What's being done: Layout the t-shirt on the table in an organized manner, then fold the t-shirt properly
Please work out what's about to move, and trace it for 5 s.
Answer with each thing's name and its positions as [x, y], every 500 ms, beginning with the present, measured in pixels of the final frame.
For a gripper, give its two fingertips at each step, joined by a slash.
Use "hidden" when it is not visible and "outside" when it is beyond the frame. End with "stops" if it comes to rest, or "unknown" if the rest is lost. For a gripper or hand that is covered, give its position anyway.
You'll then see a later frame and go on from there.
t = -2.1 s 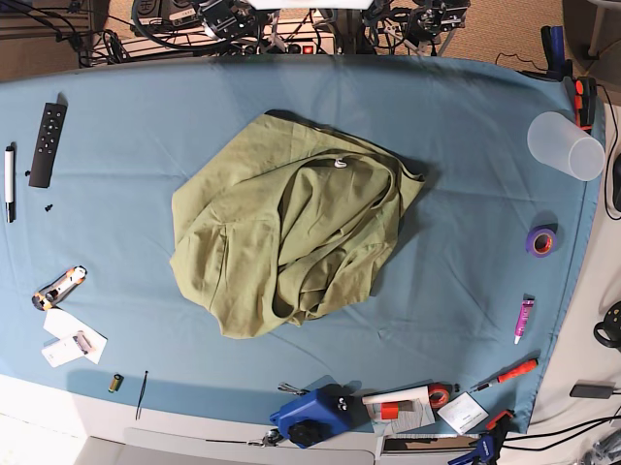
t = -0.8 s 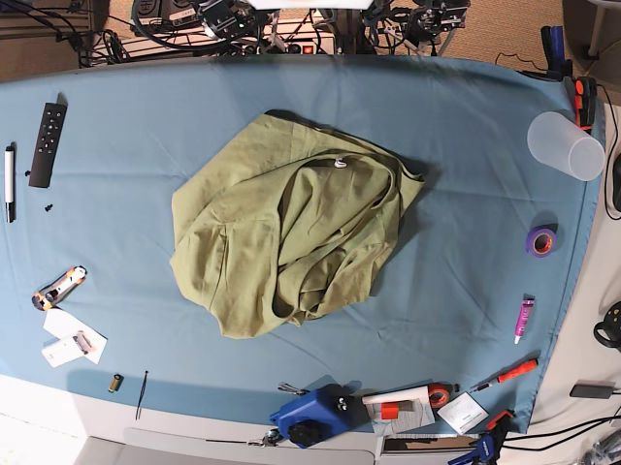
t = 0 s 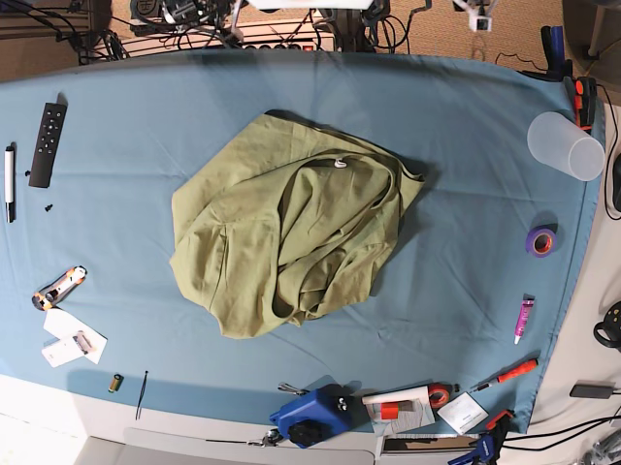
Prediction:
robot's left gripper: [465, 11]/[464, 11] [480, 3]/[479, 3] outside [510, 34]/[509, 34] [515, 108]/[514, 108] [527, 144]/[510, 137] [473, 163]/[455, 154] [468, 163]/[451, 152] [476, 171]/[458, 160] [476, 173]/[458, 161] [474, 178]/[457, 167]
robot's right gripper: outside outside outside [211, 30]/[211, 30] [208, 73]/[207, 73] [201, 94]/[183, 105] [188, 130]/[166, 142] [189, 147]/[167, 159] [250, 148]/[233, 168] [263, 160]/[254, 181] [292, 147]/[288, 170]

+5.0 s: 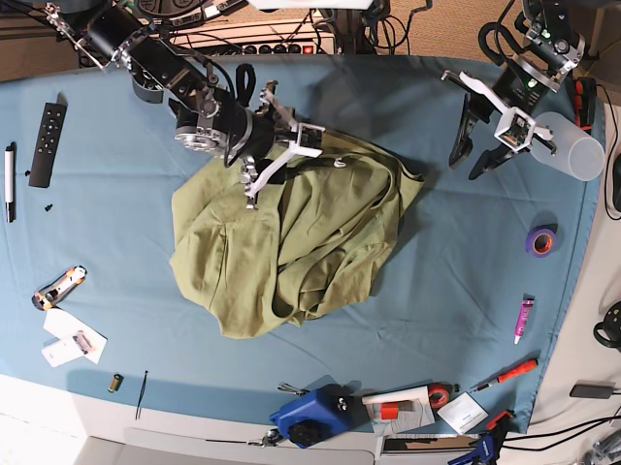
olive green t-shirt: [287, 224] [288, 226] [290, 231] [291, 231] [291, 230] [287, 233] [267, 237] [254, 233] [253, 233] [261, 245] [284, 270]
robot's left gripper: [474, 178]/[457, 167] [474, 178]/[456, 167] [474, 178]/[456, 167] [474, 178]/[456, 167] [474, 178]/[456, 167] [472, 177]/[455, 166] [412, 170]/[396, 156] [418, 216]/[394, 201] [412, 208]/[387, 199] [439, 286]/[436, 286] [489, 353]/[487, 352]
robot's right gripper: [292, 147]/[288, 170] [300, 158]/[296, 178] [307, 191]/[306, 193] [303, 194]/[301, 199] [297, 213]/[296, 215] [198, 302]/[196, 303] [63, 300]/[61, 300] [65, 275]/[63, 275] [65, 273]/[63, 273] [64, 267]/[62, 267] [64, 247]/[63, 247]

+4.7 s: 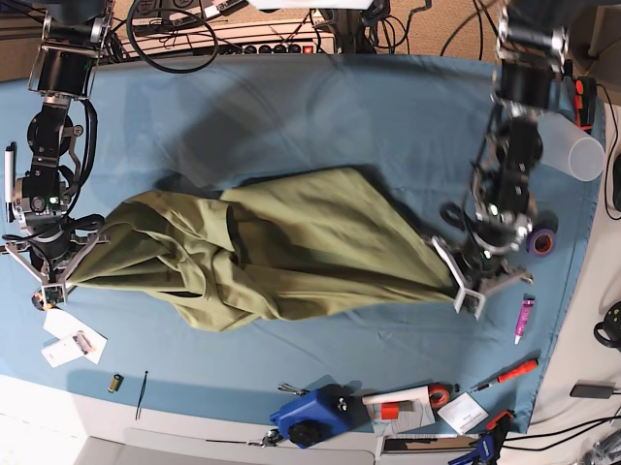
olive green t-shirt: [267, 252] [295, 282] [286, 278] [281, 275] [281, 275] [281, 275] [281, 275] [281, 274] [310, 262] [327, 254] [328, 254]
robot's left gripper: [466, 304]/[463, 303] [498, 378]/[496, 377] [519, 363]/[493, 361] [485, 313]/[459, 309] [440, 262]/[411, 260] [440, 249]/[412, 253] [412, 244]/[386, 247] [369, 245]/[368, 245] [429, 233]/[427, 233] [465, 222]/[462, 222] [465, 225]/[463, 225]
robot's right gripper: [63, 266]/[62, 266] [67, 239]/[65, 239] [73, 239]/[59, 239] [69, 265]/[54, 265] [69, 261]/[55, 261] [70, 260]/[55, 260] [70, 260]/[55, 260] [64, 270]/[63, 270] [53, 318]/[52, 318] [55, 285]/[49, 285] [193, 259]/[176, 268]

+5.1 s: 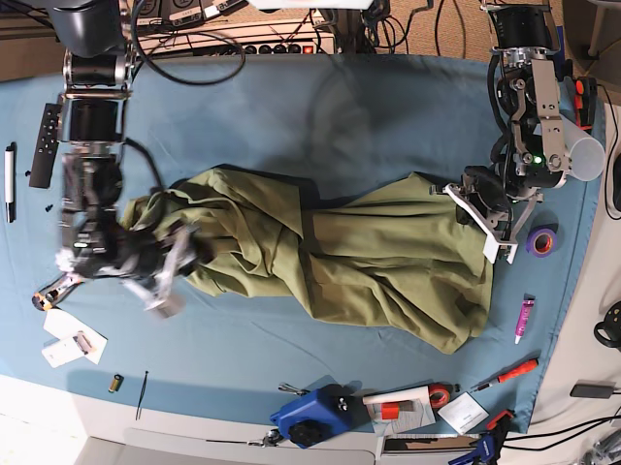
olive green t-shirt: [328, 254] [330, 252] [329, 253] [329, 253] [326, 256] [318, 269] [313, 276] [319, 271] [323, 268] stops
robot's left gripper: [465, 225]/[463, 225] [465, 225]/[463, 225] [465, 222]/[463, 222] [465, 225]/[463, 225] [465, 225]/[463, 225] [465, 224]/[463, 224] [461, 213]/[459, 213] stops
robot's right gripper: [213, 241]/[197, 253] [251, 197]/[238, 214] [261, 208]/[248, 227] [257, 193]/[243, 211] [262, 224]/[260, 225] [181, 343]/[180, 344] [143, 375]/[142, 376] [114, 415]/[97, 415] [60, 360]/[44, 359] [117, 237]/[103, 240] [187, 234]/[172, 236]

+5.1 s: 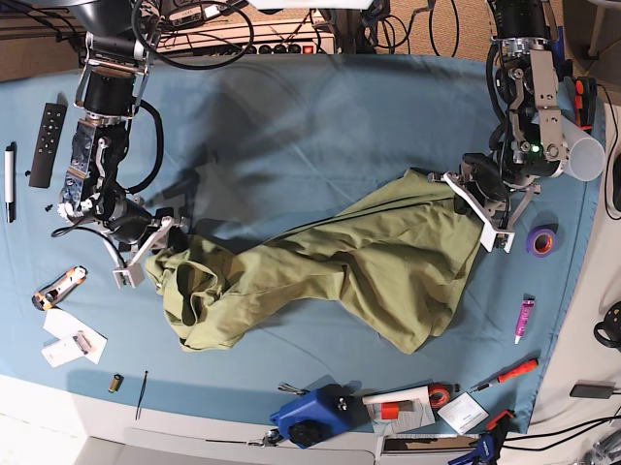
olive green t-shirt: [324, 267] [325, 268] [320, 274] [315, 280] [310, 257] [305, 266] stops
robot's left gripper: [462, 215]/[460, 215] [462, 214]/[460, 213] [499, 291]/[497, 290] [500, 282]/[498, 282] [494, 224]/[491, 223] [498, 255]/[496, 254] [516, 255]/[492, 254] [506, 270]/[480, 267] [476, 231]/[451, 234] [463, 219]/[441, 224] [463, 234]/[446, 242]
robot's right gripper: [186, 238]/[171, 240] [178, 252]/[176, 252] [123, 347]/[121, 347] [132, 286]/[130, 286] [129, 231]/[128, 231] [127, 226]/[125, 226] [134, 266]/[121, 265] stops

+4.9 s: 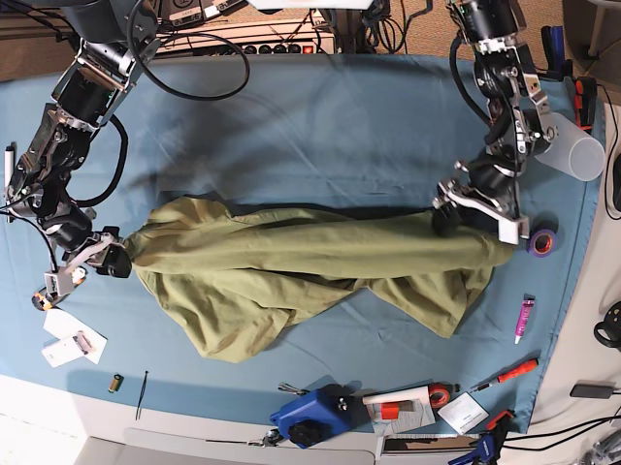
robot's left gripper: [463, 230]/[445, 237] [438, 233]/[436, 234] [469, 250]/[468, 250] [475, 225]/[474, 226] stops
robot's right gripper: [133, 265]/[120, 264] [133, 266]/[120, 264] [143, 272]/[132, 271] [98, 249]/[88, 249] [143, 180]/[132, 181] [182, 205]/[168, 210] [206, 201]/[191, 209] [183, 240]/[183, 240] [128, 218]/[127, 218] [128, 176]/[115, 178] [169, 213]/[154, 217]

